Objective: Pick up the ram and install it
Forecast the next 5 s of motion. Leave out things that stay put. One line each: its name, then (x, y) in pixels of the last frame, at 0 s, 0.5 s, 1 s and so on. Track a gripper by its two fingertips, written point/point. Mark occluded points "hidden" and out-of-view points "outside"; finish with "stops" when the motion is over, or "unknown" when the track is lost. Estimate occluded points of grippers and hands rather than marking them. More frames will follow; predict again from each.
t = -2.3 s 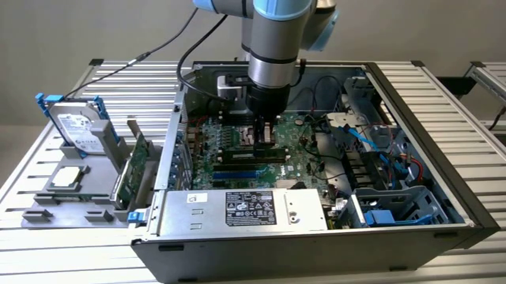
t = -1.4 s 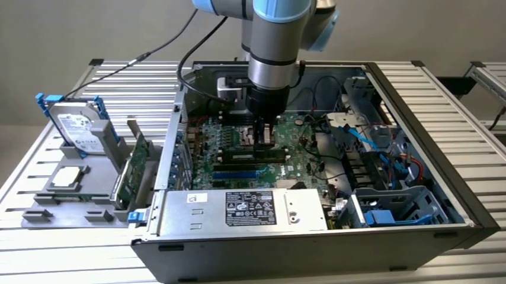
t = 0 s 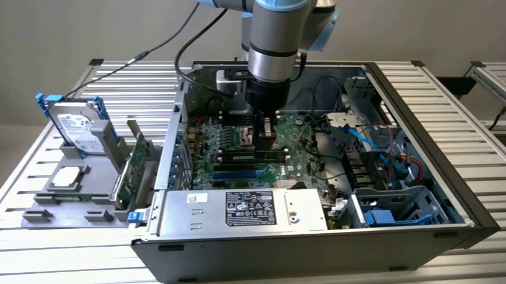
gripper: (257, 144)/(258, 155) (257, 139)/(258, 150) (257, 141)/(258, 148) (257, 144)/(257, 145) (257, 145)/(257, 145) (257, 145)/(257, 145) (257, 145)/(257, 146) (256, 148)/(256, 148) (256, 151)/(256, 151) stops

